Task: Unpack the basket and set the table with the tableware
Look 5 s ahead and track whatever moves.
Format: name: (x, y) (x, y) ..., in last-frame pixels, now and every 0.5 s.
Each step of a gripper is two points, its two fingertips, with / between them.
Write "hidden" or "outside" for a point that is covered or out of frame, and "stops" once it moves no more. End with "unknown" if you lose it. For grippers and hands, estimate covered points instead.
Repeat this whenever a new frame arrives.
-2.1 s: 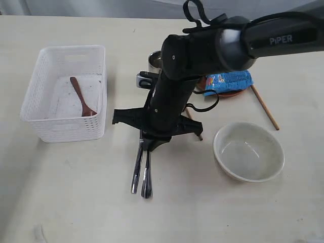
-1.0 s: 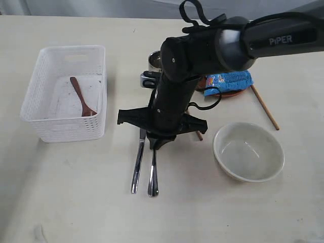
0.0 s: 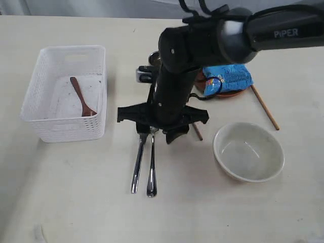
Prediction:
white plastic basket: (65, 94) (66, 93) (67, 92) (68, 92) (71, 94) (73, 95) (73, 95) (74, 95) (83, 95) (96, 93) (97, 93)
brown wooden spoon: (84, 100) (84, 100) (84, 99) (85, 99) (89, 100) (91, 100) (91, 100) (91, 100) (97, 99) (105, 97) (106, 97)
robot's right gripper: (140, 144)/(165, 145) (86, 63)/(115, 65) (49, 79)/(76, 77) (58, 97)/(82, 92) (73, 102)/(87, 96) (68, 88)/(79, 83) (58, 105)/(69, 97) (81, 114)/(91, 105) (100, 96)/(100, 96) (116, 73)/(116, 73) (77, 96)/(92, 89)

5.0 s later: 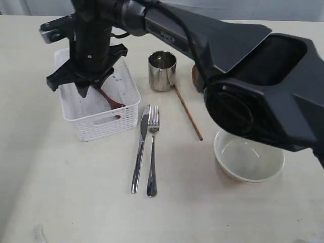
white plastic basket: (97, 93) (96, 93) (88, 97) (70, 101) (66, 102) (66, 102) (66, 102) (66, 102) (54, 103) (40, 105) (38, 105)
brown wooden spoon: (106, 97) (105, 97) (99, 99) (85, 104) (82, 105) (82, 105) (82, 105) (82, 105) (72, 106) (61, 108) (55, 105)
robot's left gripper: outside outside outside outside outside (5, 63)/(5, 63) (52, 85)/(73, 80) (46, 105)/(69, 103) (9, 89)/(33, 94) (36, 101)/(59, 99) (58, 109)/(62, 108)
robot's right gripper: (77, 96)/(92, 89) (84, 90)/(98, 82) (54, 109)/(70, 102) (69, 102)/(83, 92) (59, 78)/(63, 76) (67, 13)/(67, 13) (149, 33)/(149, 33) (241, 55)/(241, 55) (246, 69)/(246, 69) stops

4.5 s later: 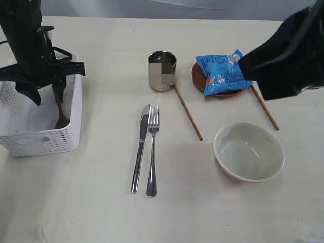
brown wooden spoon: (61, 108) (55, 105) (49, 102) (49, 58) (100, 52) (185, 79) (270, 105) (267, 110) (253, 127) (251, 132) (250, 138)
robot's left gripper: (36, 101)/(59, 99) (58, 109)/(62, 108) (46, 99)/(51, 99) (36, 51)/(41, 50) (137, 32)/(142, 31) (273, 81)/(278, 83) (281, 95)/(285, 98) (277, 100)/(281, 103) (263, 119)/(267, 121) (257, 120)/(269, 128) (256, 78)/(272, 89)
robot's right gripper: (246, 69)/(246, 69) (247, 71)/(247, 71) (246, 72)/(246, 72) (270, 72)/(270, 72) outside outside outside outside outside outside outside

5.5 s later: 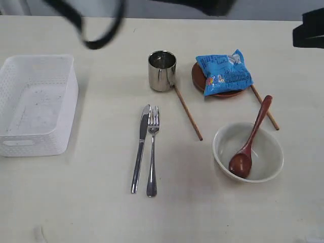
robot's right gripper: (296, 39)/(296, 39) (283, 39)/(283, 39) (283, 38)/(283, 38) (283, 37)/(283, 37) (283, 37)/(283, 37) (283, 37)/(283, 37) (283, 37)/(283, 37) (289, 6)/(289, 6) outside (299, 58)/(317, 60) (256, 99)/(271, 99)

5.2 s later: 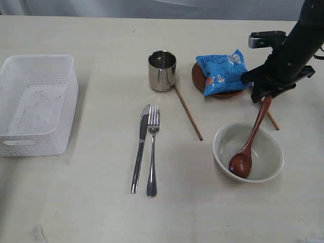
wooden chopstick: (259, 97) (261, 98) (287, 91) (287, 109) (270, 141) (262, 153) stops
robot's right gripper: (252, 104)/(266, 102) (261, 110)/(263, 110) (289, 109)/(291, 108) (303, 93)/(307, 93) (272, 170)/(275, 170) (259, 172)/(262, 172) (257, 168)/(261, 169) (251, 158)/(266, 161) (252, 110)/(267, 113) (187, 86)/(204, 82) (177, 112)/(190, 108)

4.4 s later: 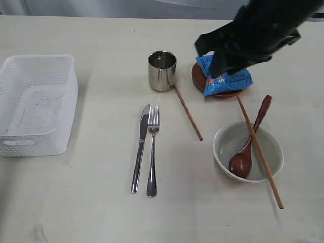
wooden chopstick: (183, 103) (183, 103) (183, 103) (181, 105) (185, 89) (206, 108) (228, 130) (248, 150) (252, 151) stops
steel cup: (162, 71) (162, 71) (159, 71) (138, 75) (90, 92) (87, 94) stops
robot's right gripper: (209, 76)/(226, 74) (178, 106)/(192, 102) (176, 119)/(189, 114) (184, 118)/(186, 117) (187, 104)/(189, 103) (222, 88)/(225, 88) (247, 155)/(251, 154) (249, 163)/(252, 163) (255, 164)/(258, 164) (253, 164)/(256, 164) (251, 166)/(255, 165)

